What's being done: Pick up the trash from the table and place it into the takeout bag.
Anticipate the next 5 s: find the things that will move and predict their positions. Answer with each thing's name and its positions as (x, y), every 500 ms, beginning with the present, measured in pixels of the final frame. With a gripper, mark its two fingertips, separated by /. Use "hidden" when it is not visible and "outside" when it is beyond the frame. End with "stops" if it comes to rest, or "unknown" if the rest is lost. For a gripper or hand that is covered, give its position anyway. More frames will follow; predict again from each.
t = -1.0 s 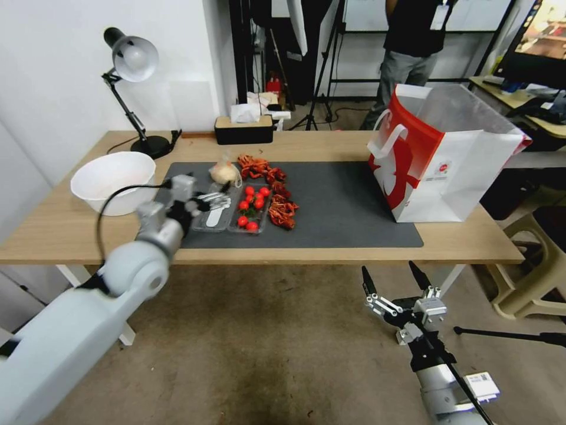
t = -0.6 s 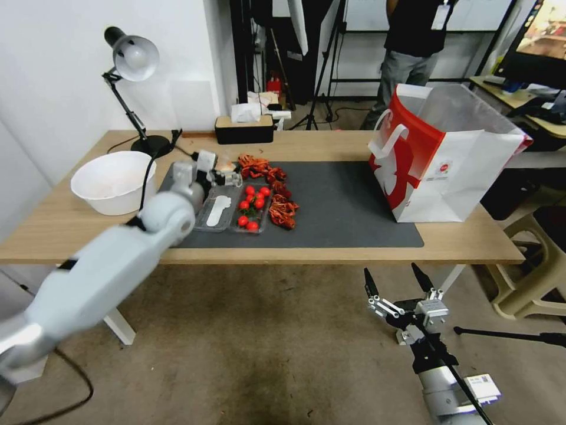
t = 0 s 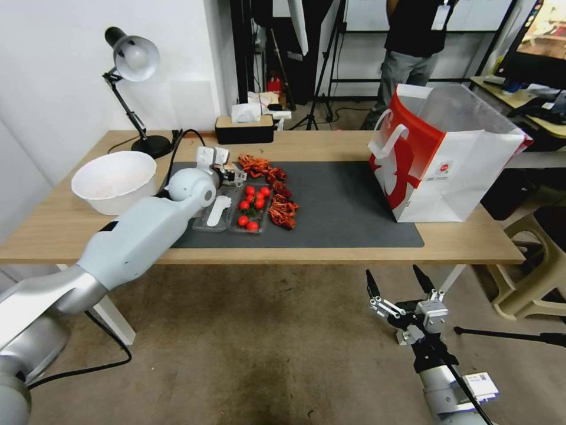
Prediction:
small plastic bag of food scraps: (225, 173) (225, 173) (226, 172) (229, 158) (324, 95) (425, 60) (461, 95) (447, 125) hidden hidden hidden
robot's left gripper: (206, 154)/(238, 162) (213, 165)/(243, 170) (215, 168)/(238, 172) (223, 171)/(231, 172) (244, 139)/(246, 139) (423, 54)/(425, 55) (451, 88)/(458, 93) (439, 78)/(468, 96) (373, 81)/(411, 103) (303, 123)/(336, 149) (207, 195)/(244, 211)

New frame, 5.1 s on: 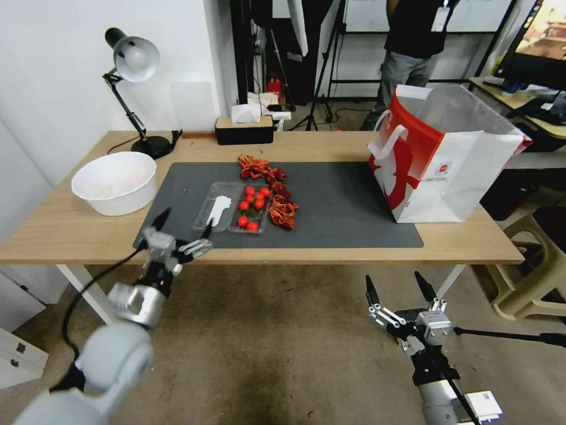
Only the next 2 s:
robot's left gripper: (190, 202)/(229, 215) (155, 262)/(199, 263) (153, 264)/(196, 263) stops
robot's right gripper: (416, 271)/(370, 275) (418, 273)/(371, 276) (405, 272)/(363, 276) (403, 266)/(365, 266) (404, 267)/(365, 267)

